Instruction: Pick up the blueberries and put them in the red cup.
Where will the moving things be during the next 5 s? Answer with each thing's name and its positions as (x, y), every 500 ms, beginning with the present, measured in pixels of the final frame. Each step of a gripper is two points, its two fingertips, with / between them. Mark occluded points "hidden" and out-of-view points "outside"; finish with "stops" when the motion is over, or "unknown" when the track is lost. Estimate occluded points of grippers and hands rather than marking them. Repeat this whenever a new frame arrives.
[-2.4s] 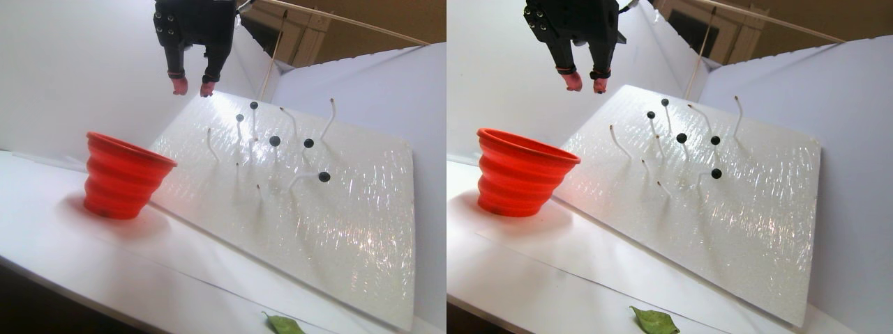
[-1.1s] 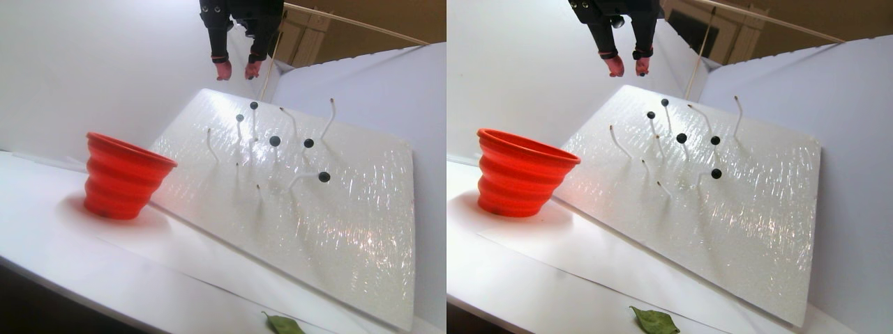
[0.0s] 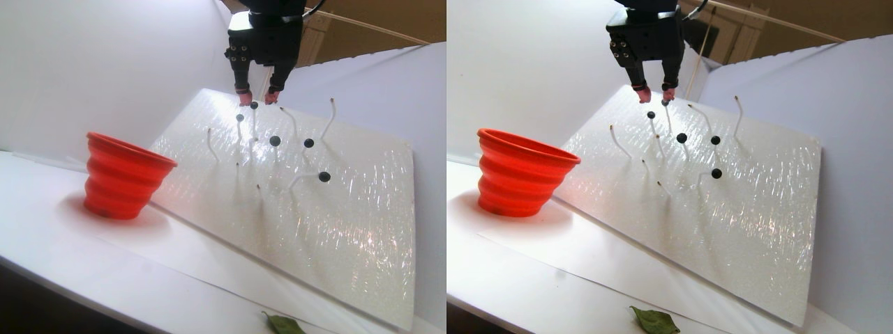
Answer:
black gripper with pink tips: (246, 103)/(269, 103) (251, 110)/(274, 109) (259, 119)/(283, 118) (265, 126)/(289, 124) (266, 131)/(290, 129) (266, 135)/(290, 134) (266, 140)/(290, 139) (267, 143)/(288, 141) (267, 141)/(285, 141) (266, 141)/(285, 141) (261, 145)/(280, 143)

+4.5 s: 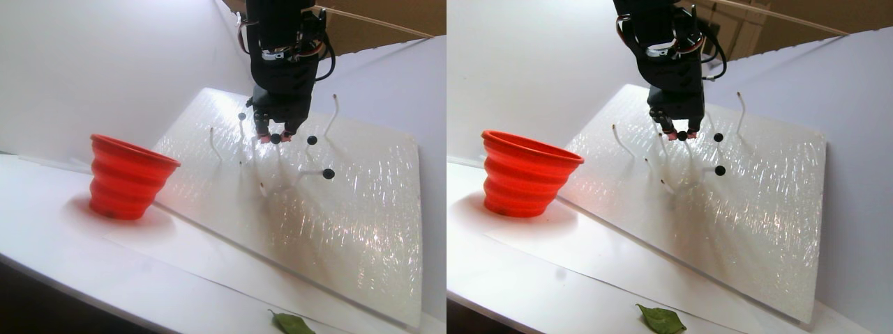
dark blueberry: (276, 138) (271, 142) (262, 129) (249, 119) (228, 112) (204, 108) (179, 107) (162, 115) (158, 122) hidden hidden
black gripper with pink tips: (266, 141)/(285, 141) (261, 145)/(280, 143) (253, 132)/(272, 131) (238, 122)/(259, 121) (217, 115)/(239, 114) (193, 111)/(215, 110) (167, 110)/(190, 111) (151, 118)/(175, 119) (146, 123)/(170, 126) (144, 124)/(170, 128) (154, 114)/(180, 117)

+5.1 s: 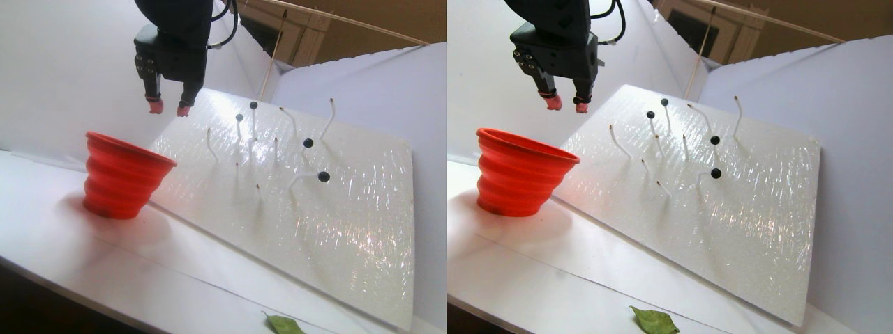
black gripper with pink tips: (156, 111)/(183, 114) (173, 106)/(198, 107) (187, 99)/(212, 99) (197, 94)/(221, 94) (207, 90)/(231, 90) (218, 86)/(242, 85) (224, 89)/(248, 87) (231, 93)/(254, 92) (235, 96)/(258, 95) (238, 99)/(259, 97) (240, 102)/(261, 100)

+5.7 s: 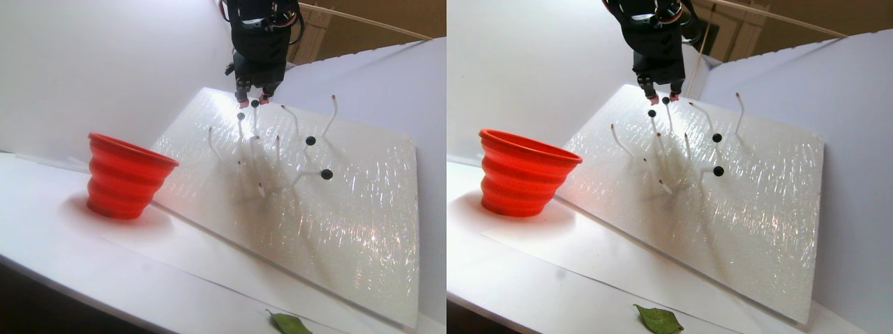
dark blueberry: (254, 104) (254, 104) (254, 104) (255, 103) (255, 110) (254, 106) (244, 98) (227, 95) (207, 93) (188, 92) (169, 89)
black gripper with pink tips: (244, 106)/(264, 103) (244, 109)/(264, 106) (246, 109)/(265, 106) (248, 106)/(262, 104) (247, 114)/(263, 112) (245, 110)/(262, 108) (236, 103)/(253, 100) (218, 101)/(235, 98) (198, 99)/(216, 97) (178, 96)/(198, 97) (158, 95)/(179, 96)

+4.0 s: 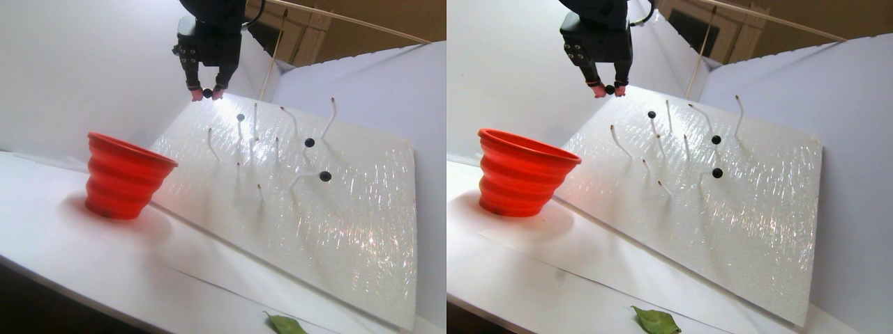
dark blueberry: (207, 93) (188, 92) (169, 89) (162, 96) hidden hidden hidden hidden hidden hidden hidden
black gripper with pink tips: (198, 99)/(216, 97) (178, 96)/(198, 97) (158, 95)/(179, 96) (151, 100)/(173, 103) (148, 104)/(173, 107) (154, 109)/(180, 111) (163, 100)/(188, 102) (179, 90)/(204, 92) (191, 88)/(216, 88) (204, 86)/(229, 85) (211, 92)/(234, 90)

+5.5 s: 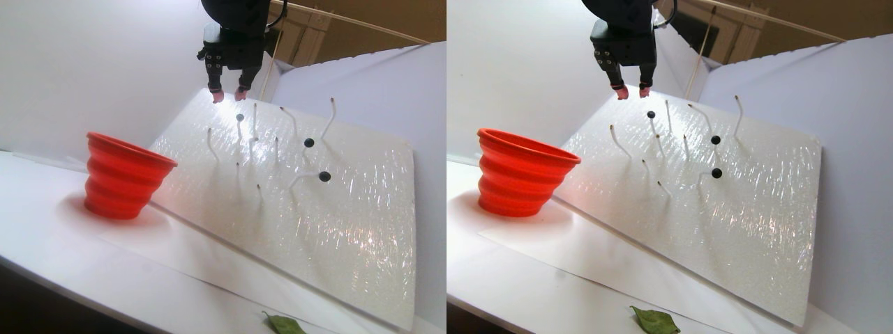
black gripper with pink tips: (218, 100)/(240, 99) (222, 105)/(244, 104) (227, 111)/(248, 108) (229, 116)/(250, 112) (230, 119)/(251, 115) (231, 120)/(251, 116) stops

